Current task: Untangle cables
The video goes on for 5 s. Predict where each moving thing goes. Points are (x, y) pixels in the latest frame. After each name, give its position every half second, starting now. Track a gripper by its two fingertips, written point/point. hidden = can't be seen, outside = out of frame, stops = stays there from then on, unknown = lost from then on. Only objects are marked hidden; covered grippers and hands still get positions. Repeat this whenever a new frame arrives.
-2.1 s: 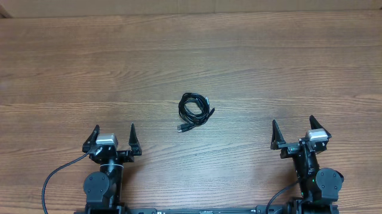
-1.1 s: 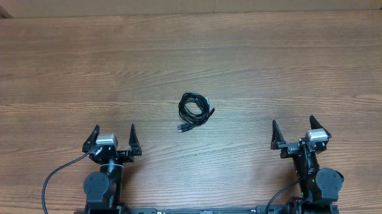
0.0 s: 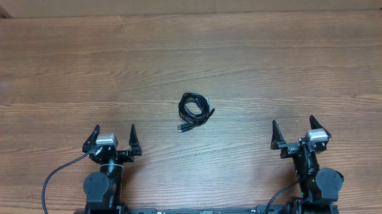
robot's left gripper: (100, 126)/(131, 124) (122, 116)/(141, 129) (107, 94)/(141, 105) (139, 100)/(163, 94) (155, 101)/(182, 99) (166, 113)/(193, 111) (174, 103)/(200, 98) (169, 102)/(195, 97) (172, 105)/(191, 102) (176, 108)/(184, 106) (182, 102)/(182, 102)
robot's right gripper: (276, 120)/(309, 116) (276, 120)/(309, 116) (276, 120)/(309, 116) (276, 120)/(309, 116) (267, 124)/(297, 116) (251, 159)/(261, 132) (272, 143)/(293, 134) (271, 117)/(286, 123) (243, 127)/(260, 134) (212, 129)/(233, 134) (212, 129)/(235, 135)

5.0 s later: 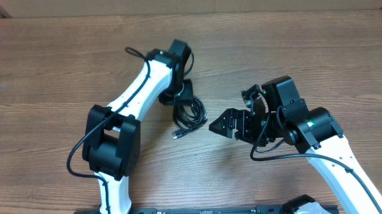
thick black USB cable: (188, 115) (194, 87) (179, 111) (197, 110) (196, 108) (186, 104) (187, 96) (187, 97) (187, 99) (189, 93) (197, 73)
thin black USB cable: (189, 114) (195, 88) (179, 112) (198, 111) (196, 109) (185, 107) (186, 103) (187, 102) (188, 104) (190, 99) (198, 84)
black cable with silver plugs: (190, 112) (195, 86) (180, 111) (198, 110) (196, 108) (184, 106) (186, 101) (187, 101) (188, 102) (190, 98) (198, 82)
robot's left gripper: (182, 102)/(182, 102) (196, 73)/(196, 73) (203, 96)/(203, 96) (204, 98)/(204, 98) (207, 100)/(207, 100) (201, 102)/(204, 99) (176, 94)/(187, 87) (173, 82)/(187, 73) (181, 87)/(191, 81) (194, 85)/(194, 85) (202, 13)/(202, 13)
robot's right gripper: (212, 129)/(235, 135) (214, 127)/(238, 134) (209, 123)/(230, 129) (205, 122)/(225, 121) (202, 116)/(218, 114) (206, 112)/(206, 112) (209, 113)/(218, 110) (244, 107)/(274, 113) (251, 106)/(281, 113) stops

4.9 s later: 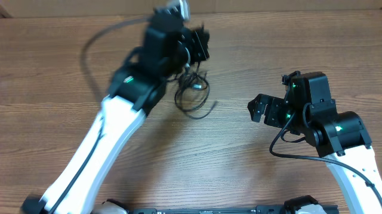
thick black USB cable: (192, 84) (197, 61) (188, 75) (199, 80) (207, 100) (207, 100) (191, 92) (186, 91) (199, 84) (221, 71) (223, 67)
thin black USB cable: (193, 93) (201, 86) (189, 114) (192, 114) (193, 120) (193, 122) (193, 122) (191, 123) (198, 121) (213, 119) (204, 121)
black cable with silver plugs: (192, 91) (196, 83) (172, 114) (170, 117) (181, 127) (186, 131) (185, 130) (182, 131) (187, 129) (196, 127) (195, 128)
robot's left gripper: (206, 29)/(206, 29) outside outside outside (209, 64)/(209, 64) (199, 40)/(199, 40) (163, 20)/(163, 20) (150, 24)/(150, 24) (145, 42)/(147, 42) (154, 65)/(190, 63) (190, 68)/(219, 83)
robot's right gripper: (251, 106)/(281, 113) (251, 106)/(281, 113) (251, 106)/(281, 113) (251, 106)/(281, 113) (252, 106)/(282, 114) (248, 87)/(277, 93) (196, 117)/(218, 109) (183, 109)/(193, 102) (188, 96)/(188, 96) (230, 38)/(230, 38) (240, 20)/(240, 20)

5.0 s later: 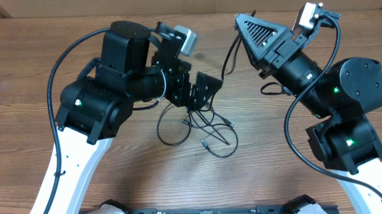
thick black USB cable: (223, 67) (225, 71) (223, 73) (220, 77) (218, 79) (215, 77) (207, 76) (201, 52) (204, 33) (165, 29) (118, 37)
robot's left gripper: (190, 68)/(219, 83) (211, 74)/(221, 87) (221, 80)/(226, 85) (221, 66)/(230, 78) (224, 60)/(230, 68) (221, 54)/(224, 57) (223, 42)/(223, 42) outside outside outside outside
robot's right gripper: (240, 20)/(240, 20) (241, 16)/(241, 16) (239, 19)/(239, 19) (231, 30)/(231, 30) (225, 33)/(225, 33) (224, 35)/(224, 35) (229, 35)/(230, 38) (266, 35)/(275, 61) (278, 84)/(294, 113) stops

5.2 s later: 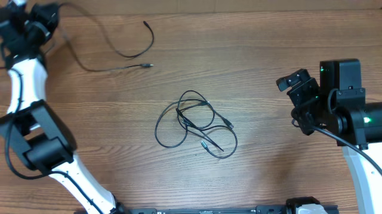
thick black USB cable: (99, 43) (88, 60) (87, 62) (82, 65) (81, 66) (81, 66) (72, 62) (61, 58) (50, 53) stops
robot's left gripper: (55, 5)/(55, 5) (12, 65)/(22, 47) (50, 75)/(72, 63) (44, 83)/(66, 73) (25, 63)/(48, 50) (29, 93)/(44, 84) (20, 58)/(20, 58) outside/(1, 33) (46, 70)/(57, 58) (50, 78)/(50, 78) (33, 90)/(34, 90)

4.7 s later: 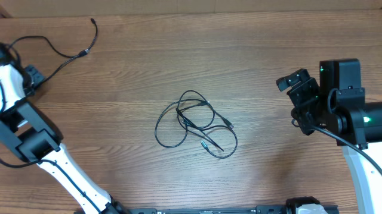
robot's left gripper: (35, 87)/(35, 87) (35, 86)/(35, 86) (53, 74)/(55, 72) (69, 44)/(79, 29) (162, 73)/(179, 61) (143, 89)/(171, 78) (180, 114)/(211, 106) (196, 134)/(224, 123) (185, 125)/(216, 115) (185, 136)/(214, 127) (188, 140)/(212, 133)
robot's right gripper: (280, 83)/(296, 113) (280, 83)/(296, 113) (280, 83)/(296, 113) (280, 83)/(296, 113) (280, 83)/(296, 113) (280, 83)/(296, 113) (304, 76)/(319, 107) (329, 82)/(344, 116) stops

